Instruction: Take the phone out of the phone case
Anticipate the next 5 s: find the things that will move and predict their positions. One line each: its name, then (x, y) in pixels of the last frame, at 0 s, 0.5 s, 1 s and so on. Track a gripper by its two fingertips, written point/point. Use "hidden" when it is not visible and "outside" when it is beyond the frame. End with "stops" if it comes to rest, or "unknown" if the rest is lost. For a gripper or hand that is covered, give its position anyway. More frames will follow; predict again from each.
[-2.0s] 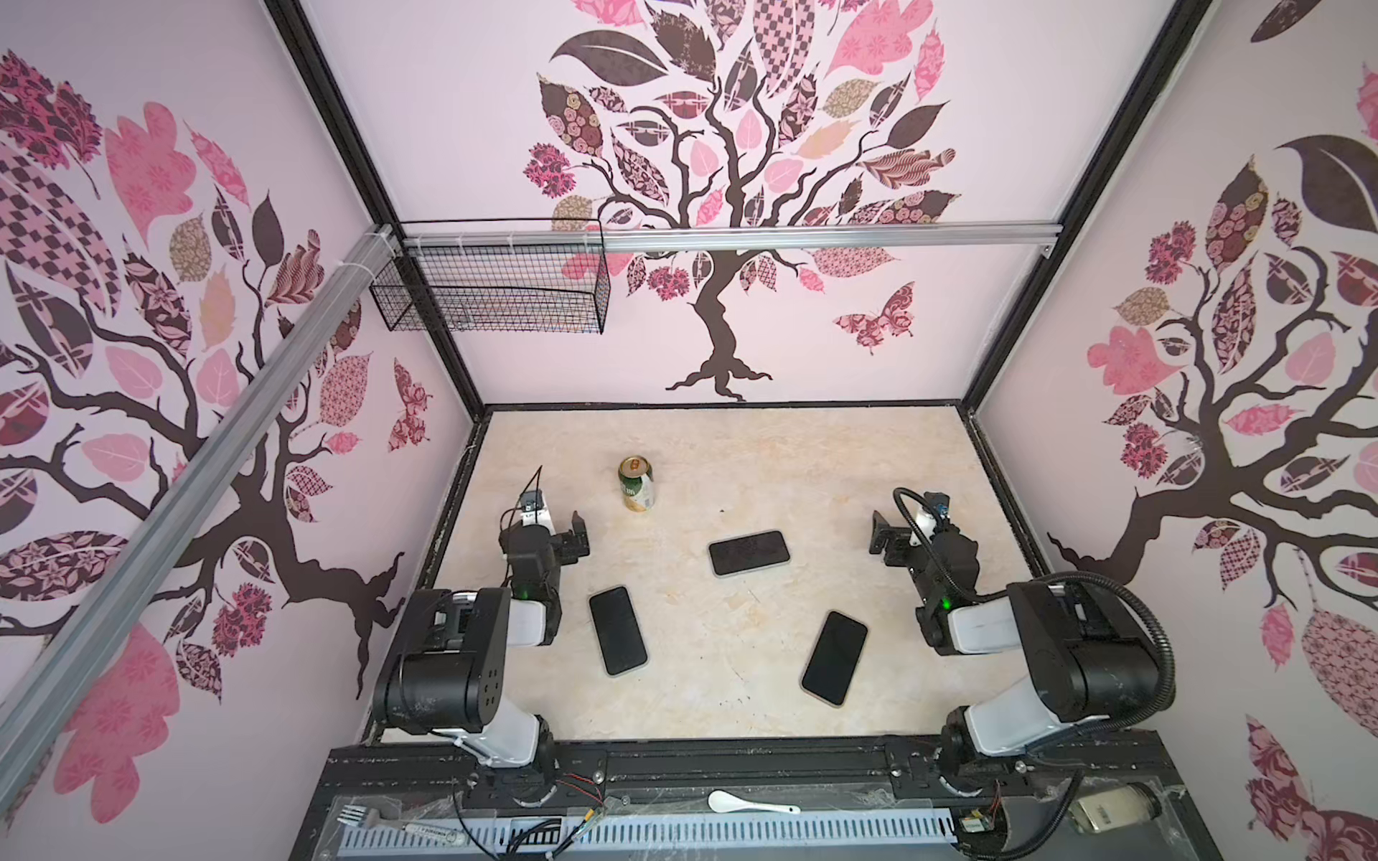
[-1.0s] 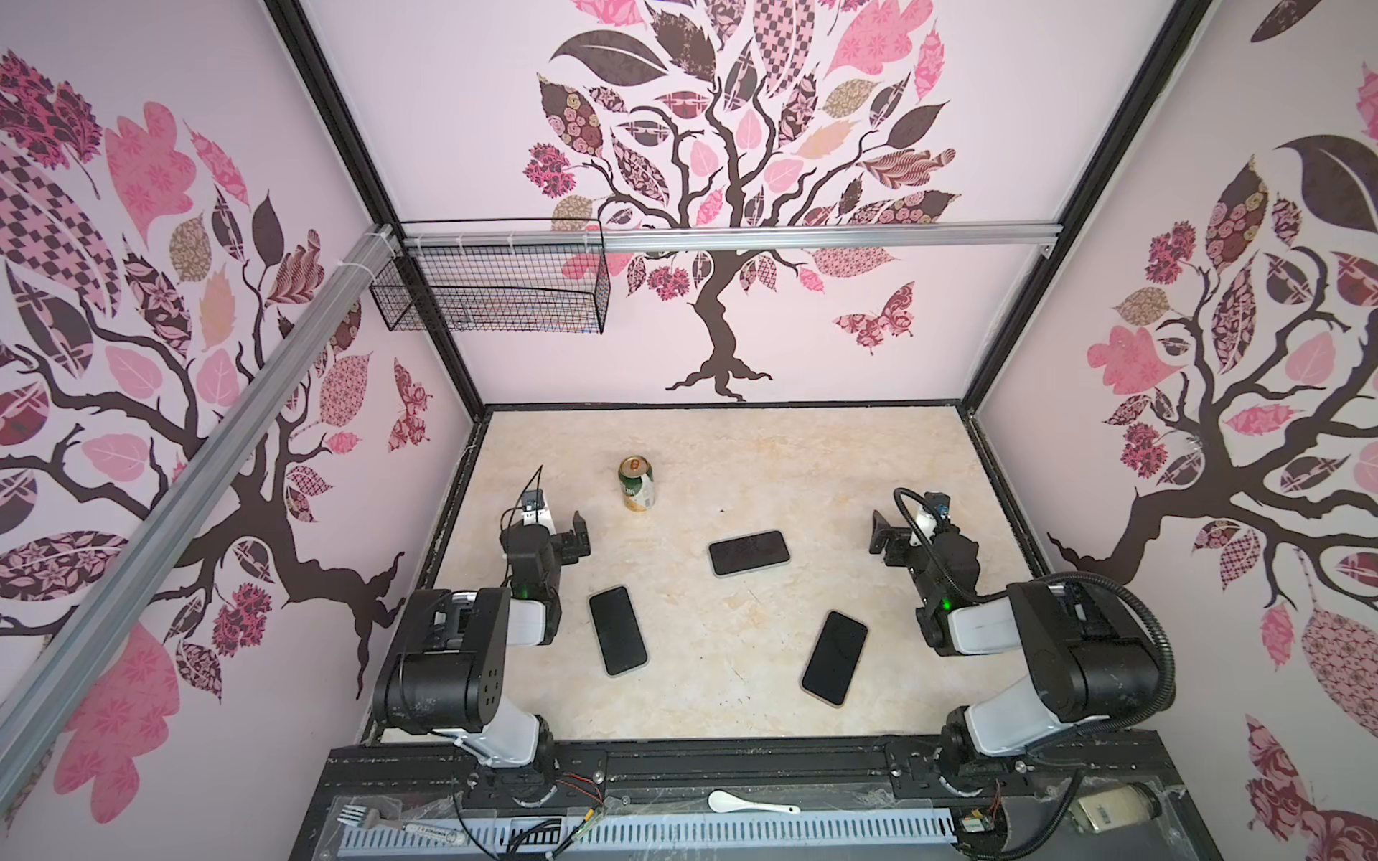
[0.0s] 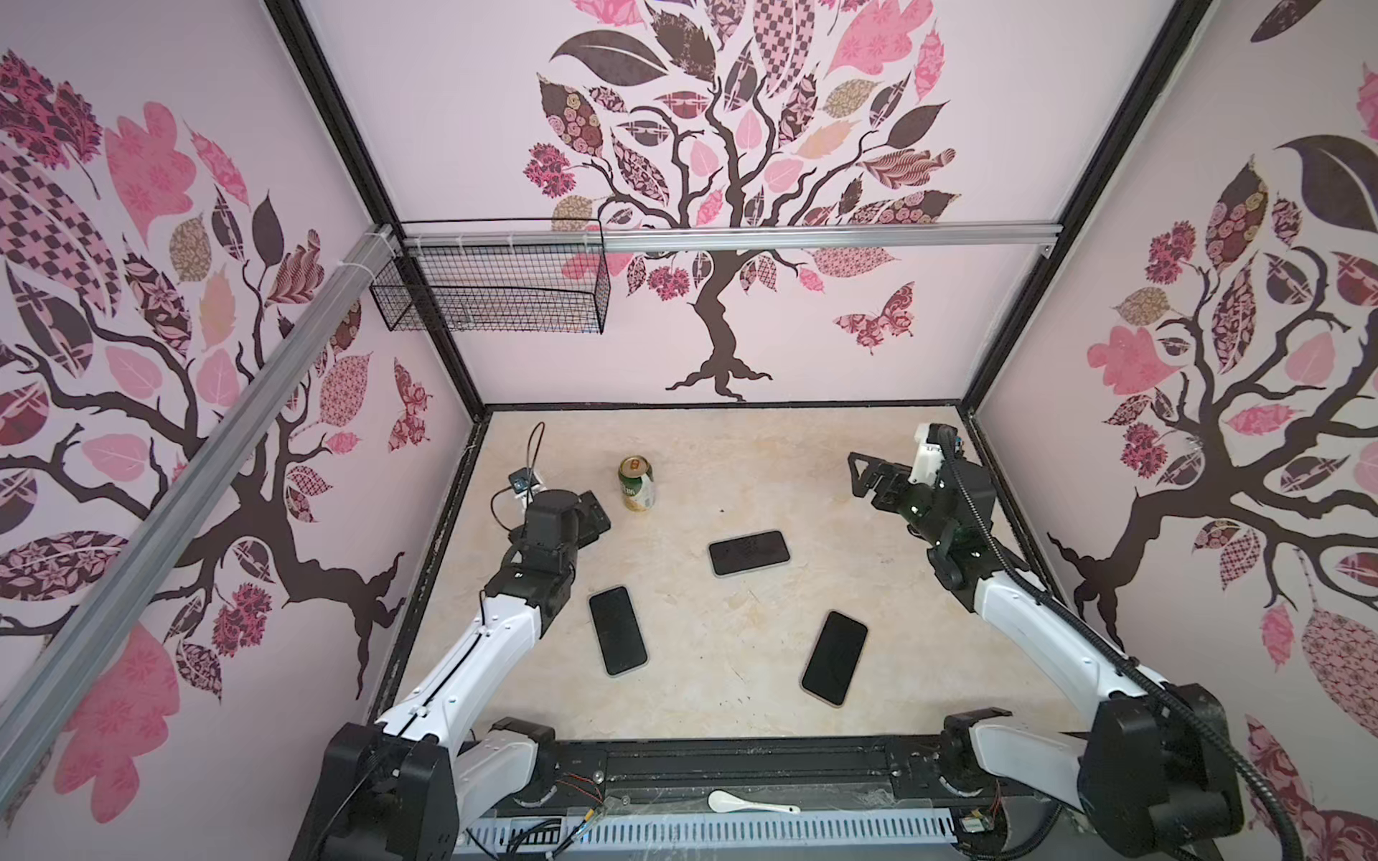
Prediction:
black phone in light blue case: (618, 629) (618, 629) (618, 629) (618, 629) (618, 629) (618, 629) (618, 629) (618, 629) (618, 629) (657, 590) (702, 600)
robot's left gripper: (540, 520)/(590, 495) (572, 576)/(620, 550) (554, 619)/(597, 583) (584, 648)/(633, 620) (592, 650)/(639, 629) (599, 652)/(643, 633) (597, 652)/(641, 634) (600, 652)/(642, 638) (603, 645)/(642, 633) (639, 606)/(677, 603) (682, 605)/(719, 618)
robot's right gripper: (851, 457)/(891, 468) (766, 530)/(812, 531) (674, 596)/(723, 582) (713, 566)/(764, 560) (733, 561)/(784, 559) (733, 561)/(784, 560) (733, 562)/(784, 560) (740, 565)/(792, 563) (764, 545)/(811, 552) (756, 546)/(788, 553) (738, 560)/(759, 566)

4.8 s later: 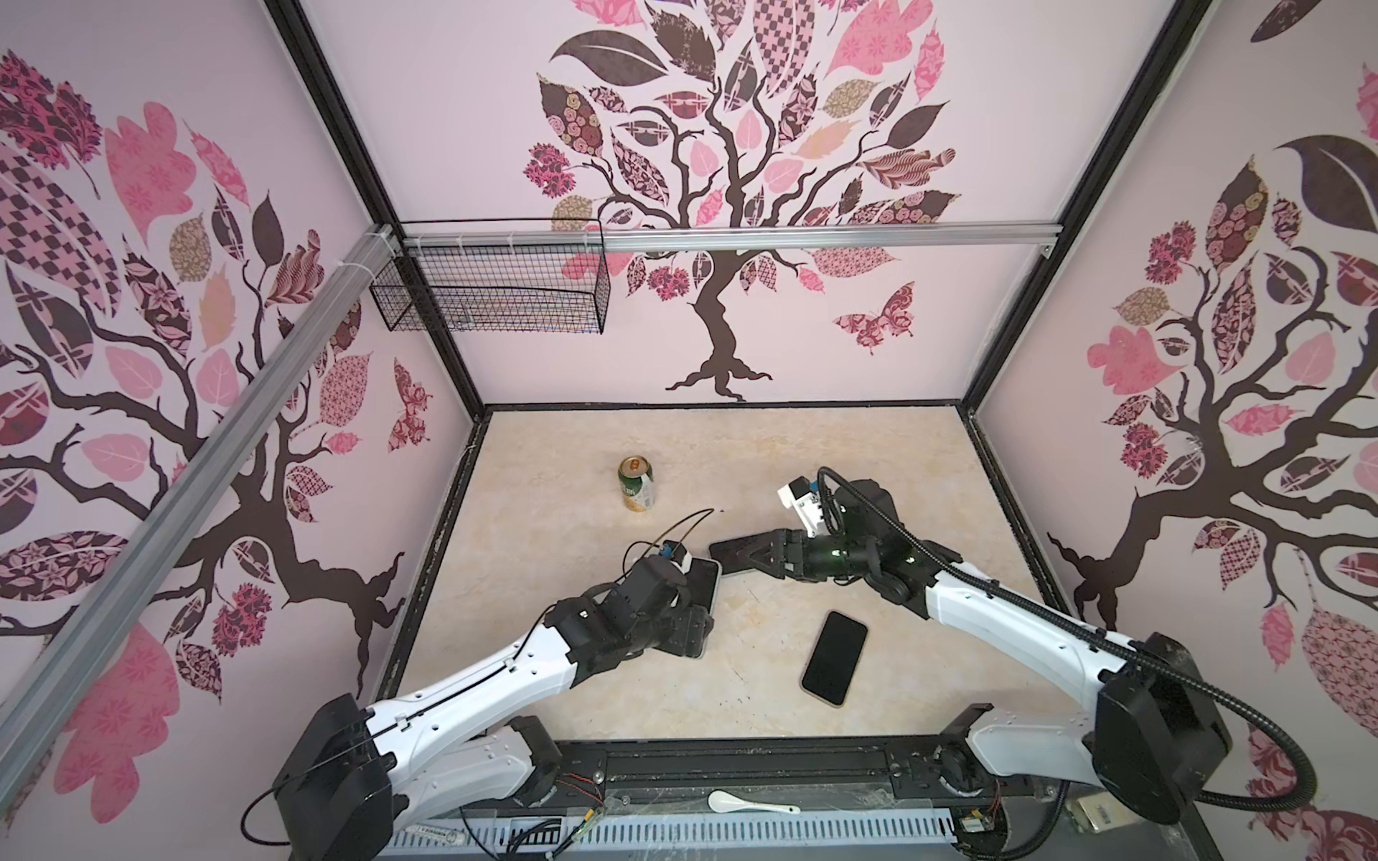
black phone in light blue case: (693, 603) (715, 596) (726, 596) (740, 568) (756, 542) (776, 523) (778, 511) (780, 509) (780, 508) (779, 512) (760, 511)
robot's left gripper: (671, 612)/(708, 623) (691, 608)/(727, 624) (700, 609)/(735, 627) (698, 607)/(737, 627) (681, 567)/(734, 580) (673, 545)/(721, 552) (700, 531)/(728, 543) (734, 531)/(746, 543) (741, 536)/(747, 545) (751, 544)/(753, 546) (736, 543)/(738, 545)
robot's right gripper: (740, 556)/(761, 561) (736, 566)/(753, 572) (725, 578)/(734, 581) (730, 579)/(734, 580) (778, 519)/(782, 519) (797, 508)/(800, 507) (804, 491)/(803, 488) (815, 487)/(812, 484) (813, 489)/(810, 486) (812, 491)/(808, 488) (815, 502)/(807, 488)

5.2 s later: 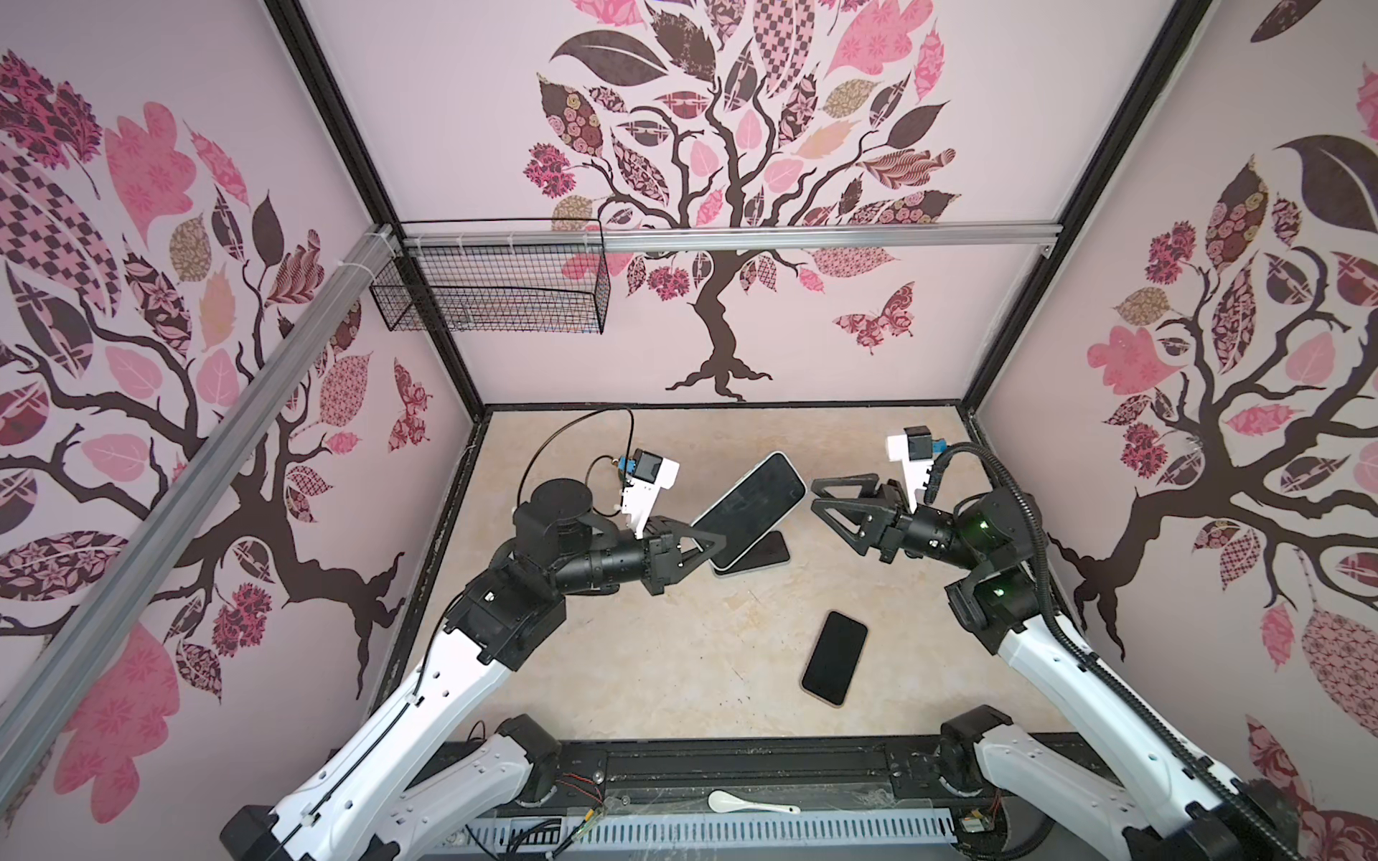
black phone in light blue case: (747, 510) (728, 521) (723, 538) (726, 545) (729, 554) (734, 567) (741, 573) (743, 573) (743, 573) (743, 573) (746, 563)
robot's left gripper: (722, 539)/(725, 541) (705, 539)/(710, 541) (701, 552)/(705, 555) (690, 530)/(693, 535) (690, 557)/(690, 563) (692, 569)/(692, 575) (699, 572)/(699, 579) (701, 569)/(701, 576) (701, 570)/(700, 577) (701, 568)/(701, 575) (706, 552)/(706, 557)
robot's right gripper: (814, 501)/(814, 484) (808, 507)/(827, 480) (800, 530)/(815, 497) (791, 556)/(794, 518) (779, 575)/(782, 532) (797, 591)/(797, 547) (795, 607)/(789, 571) (790, 609)/(786, 584) (784, 606)/(781, 588) stops

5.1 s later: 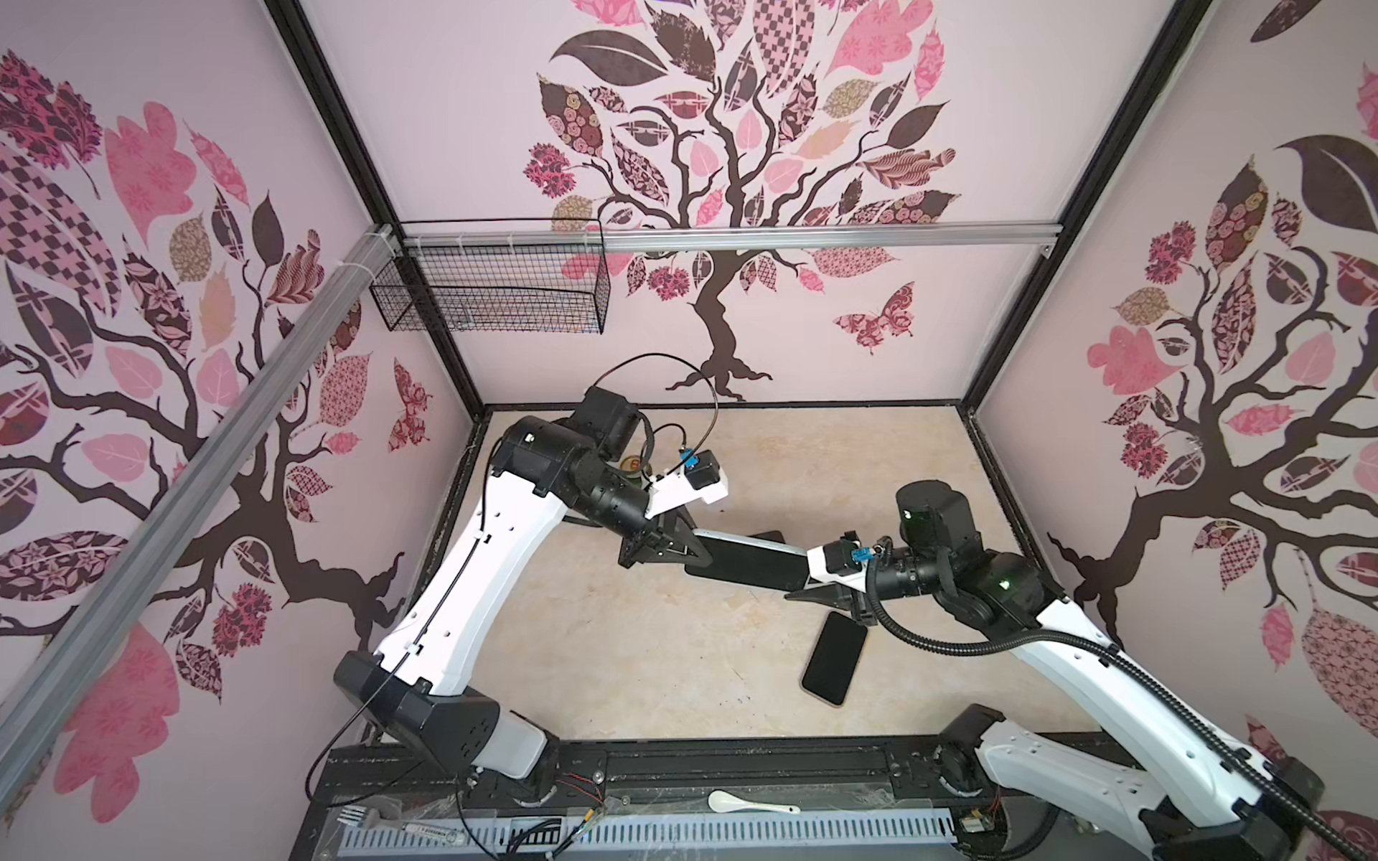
black phone in light blue case: (747, 560) (751, 560) (757, 554) (762, 548) (762, 547) (764, 548) (765, 550) (767, 553) (769, 555) (757, 539) (740, 502)
robot's left gripper: (707, 550)/(707, 555) (712, 546)/(712, 551) (718, 531)/(717, 536) (725, 524)/(725, 529) (728, 522)/(727, 527) (728, 520)/(728, 525) (730, 520)/(730, 525) (732, 526)/(731, 532) (734, 531)/(733, 536) (726, 519)/(725, 524) (693, 501)/(695, 507)
robot's right gripper: (784, 598)/(783, 587) (788, 601)/(787, 589) (789, 593)/(788, 582) (792, 591)/(792, 580) (793, 592)/(793, 581) (791, 594)/(791, 583) (792, 595)/(792, 585) (795, 596)/(795, 585) (799, 593)/(798, 584) (798, 584)/(801, 558) (796, 564)/(808, 538)

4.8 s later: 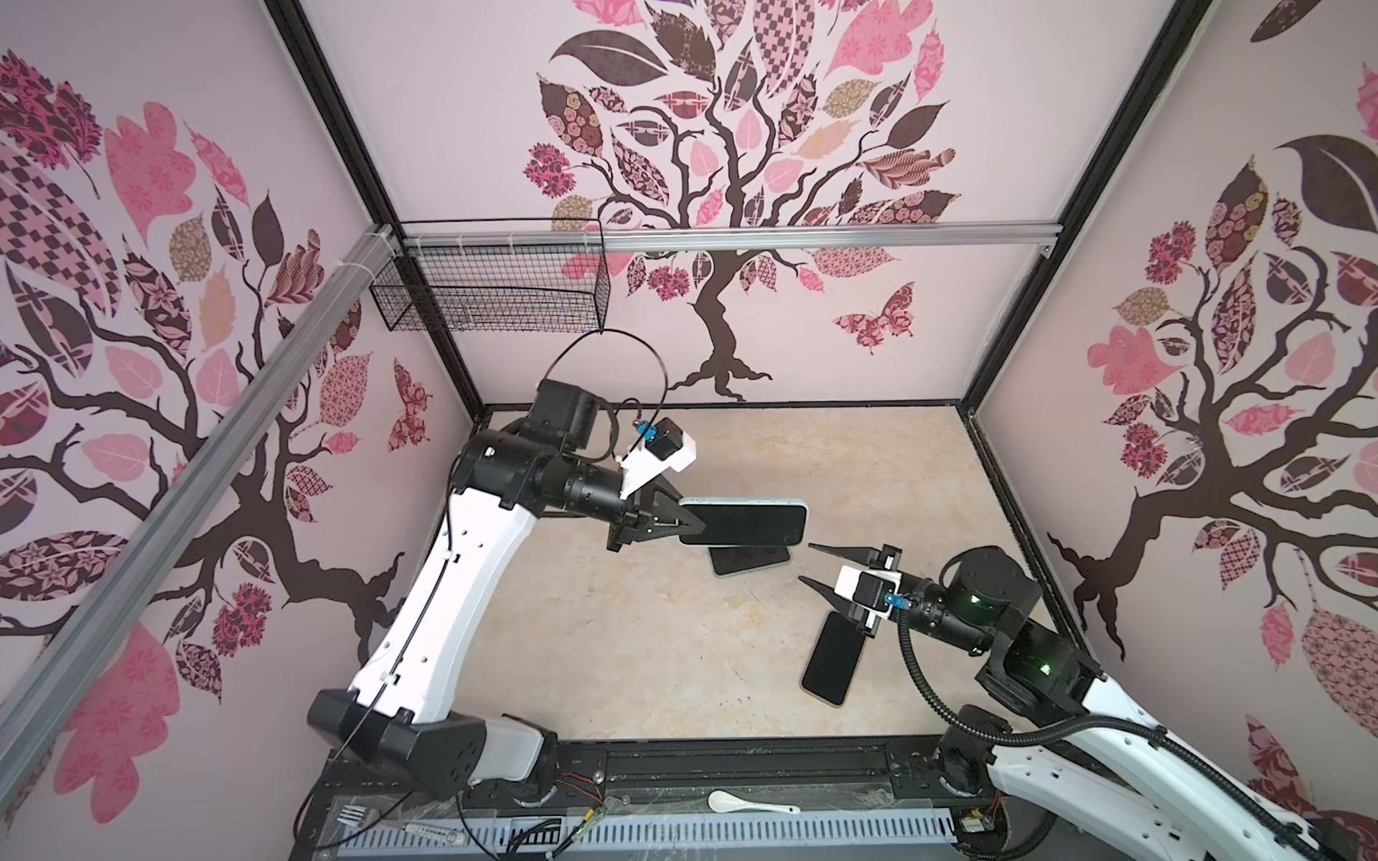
black phone in light blue case: (741, 521) (739, 481) (747, 489) (754, 500) (757, 505) (756, 500) (757, 500) (758, 502) (759, 508) (761, 514) (762, 521)
robot's left gripper: (700, 519)/(700, 525) (698, 488)/(700, 493) (709, 504)/(710, 511) (715, 513)/(715, 520) (716, 517)/(717, 524) (715, 507)/(716, 513) (718, 513)/(719, 519) (718, 513)/(719, 519) (717, 513)/(717, 519) (718, 514)/(718, 521) (722, 530)/(722, 536)
robot's right gripper: (798, 577)/(808, 547) (801, 545)/(814, 520) (808, 525)/(820, 499) (817, 532)/(827, 503) (817, 532)/(828, 502) (824, 536)/(835, 506) (816, 536)/(826, 507) stops

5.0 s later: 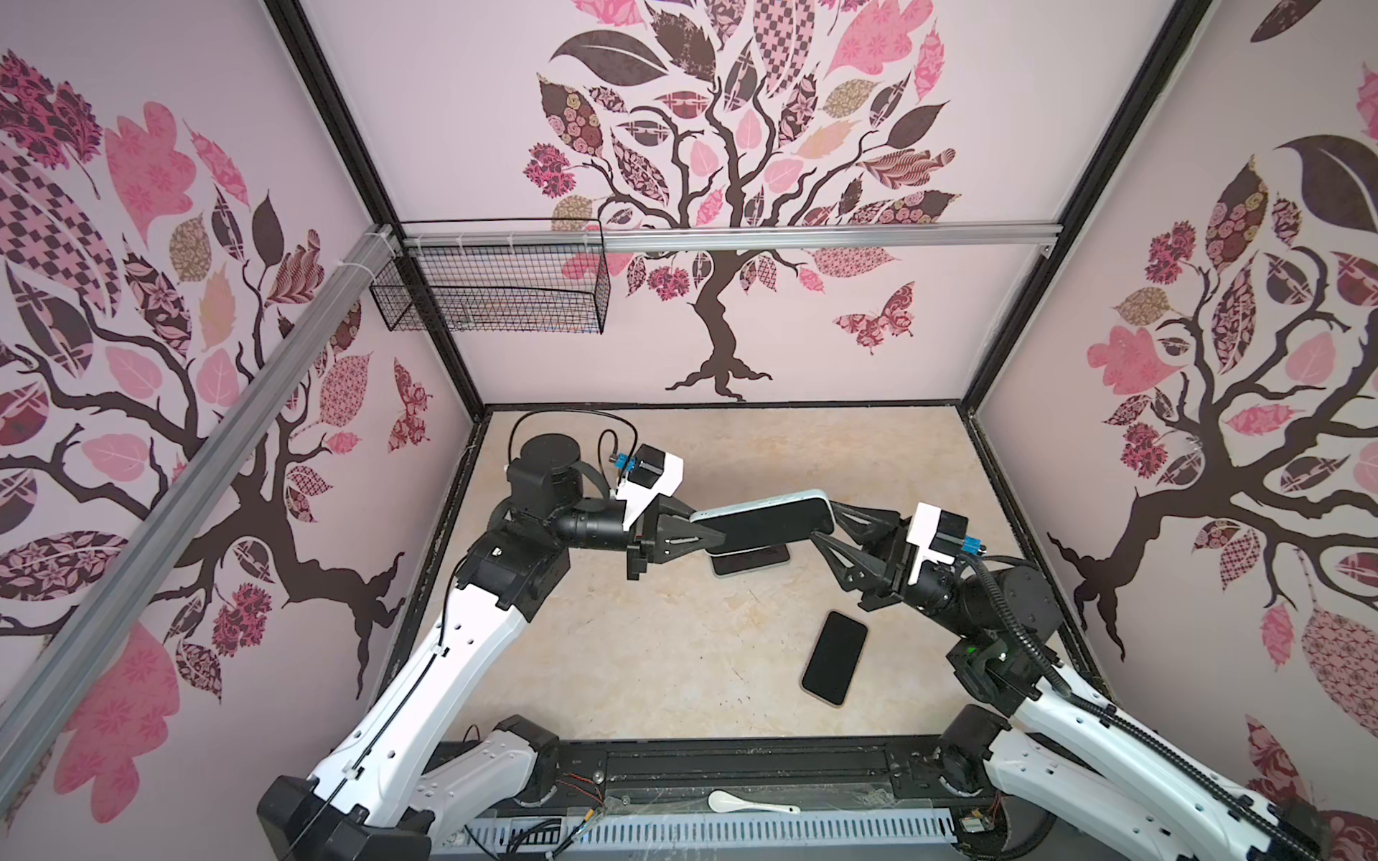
black phone in light blue case: (762, 521) (756, 507) (755, 500) (756, 503) (754, 504) (754, 506) (763, 509) (774, 510) (784, 499) stops
robot's left gripper: (722, 530)/(722, 536) (717, 524)/(718, 530) (717, 514)/(718, 520) (718, 517)/(719, 524) (718, 521)/(718, 528) (717, 529)/(717, 536) (720, 518)/(720, 526) (736, 524)/(736, 531) (746, 515)/(747, 523) stops
robot's right gripper: (813, 533)/(824, 505) (818, 531)/(831, 500) (814, 535)/(827, 502) (814, 536)/(826, 503) (812, 535)/(824, 503) (806, 537)/(817, 506) (814, 528)/(818, 495) (800, 536)/(799, 503) (815, 510)/(811, 481) (811, 493)/(809, 480) (805, 494)/(804, 485)

